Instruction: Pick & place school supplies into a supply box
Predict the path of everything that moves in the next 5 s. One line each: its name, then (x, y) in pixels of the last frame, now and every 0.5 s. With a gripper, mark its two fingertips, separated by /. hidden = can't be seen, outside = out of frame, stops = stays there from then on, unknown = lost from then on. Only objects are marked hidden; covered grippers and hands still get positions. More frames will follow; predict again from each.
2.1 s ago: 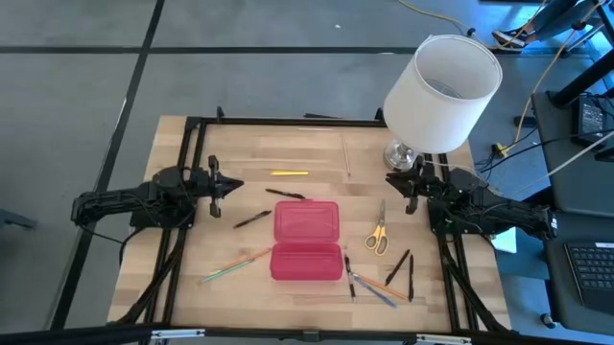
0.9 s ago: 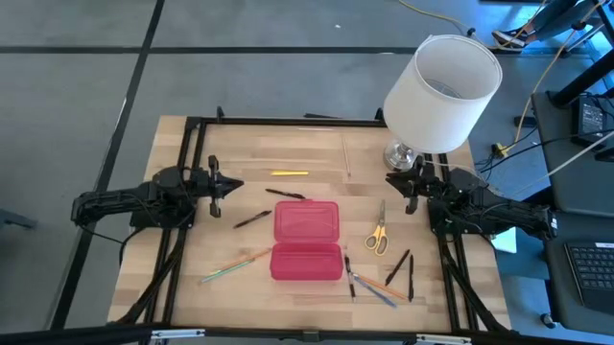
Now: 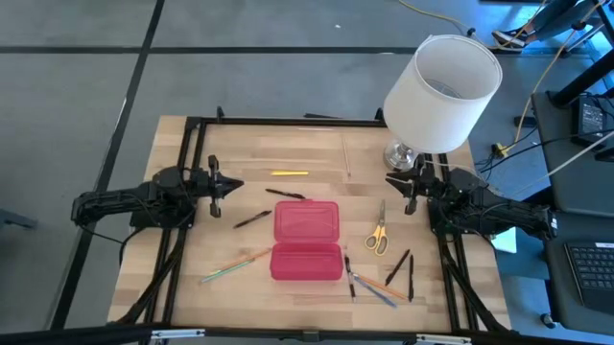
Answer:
black pen: (252, 219) (252, 219) (252, 219) (252, 219) (252, 219) (252, 219) (254, 215) (256, 209) (267, 218) (285, 237) (302, 255)
robot's left gripper: (244, 183)/(244, 184) (244, 181)/(244, 184) (242, 177)/(242, 183) (252, 185)/(252, 190) (252, 209)/(253, 214) (247, 220)/(249, 224) (242, 223)/(244, 226) (243, 219)/(244, 220) (276, 210)/(276, 211) (301, 244)/(301, 245) (298, 260)/(298, 261)

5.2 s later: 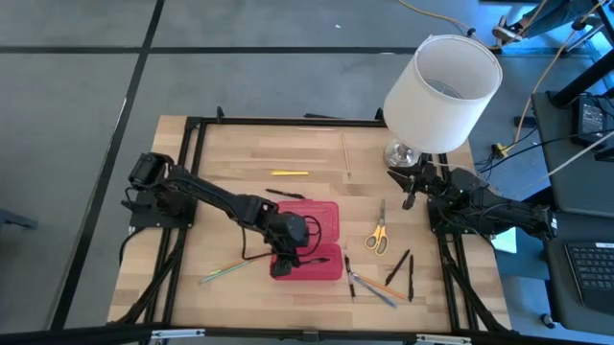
robot's right gripper: (388, 171)/(389, 167) (388, 171)/(389, 167) (388, 171)/(389, 167) (388, 172)/(389, 168) (388, 172)/(389, 169) (391, 182)/(391, 178) (384, 188)/(383, 183) (371, 197)/(371, 193) (371, 224)/(373, 221) (379, 240)/(382, 238) (379, 241)/(383, 240)

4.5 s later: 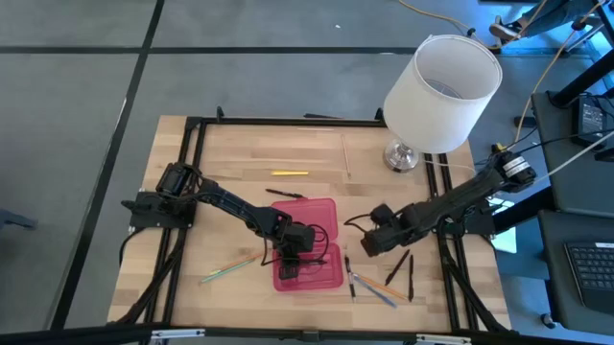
robot's left gripper: (298, 263)/(298, 266) (301, 263)/(301, 267) (299, 265)/(299, 270) (300, 262)/(300, 271) (298, 257)/(298, 266) (297, 250)/(297, 259) stops
robot's right gripper: (379, 240)/(382, 238) (379, 241)/(383, 240) (378, 244)/(381, 243) (376, 243)/(380, 242) (372, 248)/(376, 247) (372, 248)/(376, 247) (381, 244)/(385, 243) (374, 250)/(378, 248) (374, 250)/(379, 249) (369, 253)/(381, 249) (369, 246)/(381, 245)

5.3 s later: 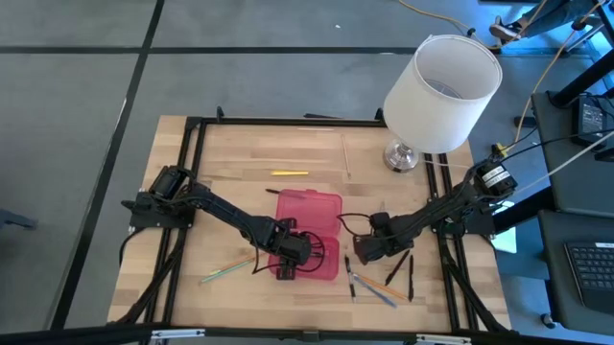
yellow-handled scissors: (379, 231) (379, 231) (373, 233) (374, 231) (369, 228) (362, 225) (355, 223) (344, 222) (315, 227) (307, 242) (308, 248)
robot's left gripper: (298, 248)/(297, 258) (298, 248)/(297, 258) (298, 248)/(298, 258) (298, 248)/(298, 258) (297, 250)/(297, 260) (295, 255)/(295, 265) (289, 255)/(290, 265) (292, 254)/(292, 265) (289, 260)/(289, 270) stops
robot's right gripper: (370, 246)/(383, 245) (373, 246)/(385, 245) (376, 244)/(381, 243) (379, 243)/(384, 241) (370, 240)/(375, 238) (364, 236)/(369, 234) (354, 237)/(359, 234) (347, 233)/(352, 229) (316, 237)/(319, 232) (313, 255)/(315, 250) (315, 266)/(317, 260)

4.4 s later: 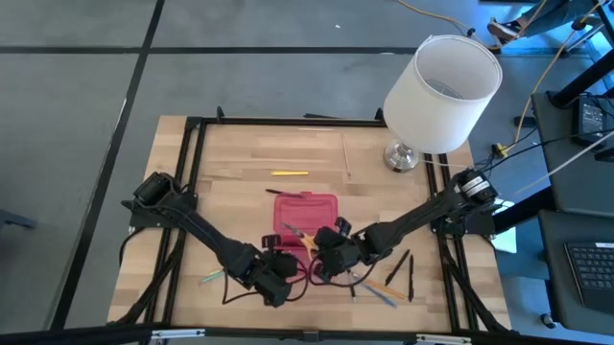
yellow-handled scissors: (307, 241) (308, 246) (309, 252) (310, 257) stops
robot's right gripper: (313, 251)/(315, 245) (315, 265)/(316, 260) (318, 268)/(320, 263) (324, 271)/(326, 266) (326, 274)/(328, 269) (323, 271)/(326, 266) (323, 271)/(326, 265) (321, 272)/(326, 265) (320, 271)/(325, 262) (318, 268)/(323, 260) (340, 269)/(344, 258)

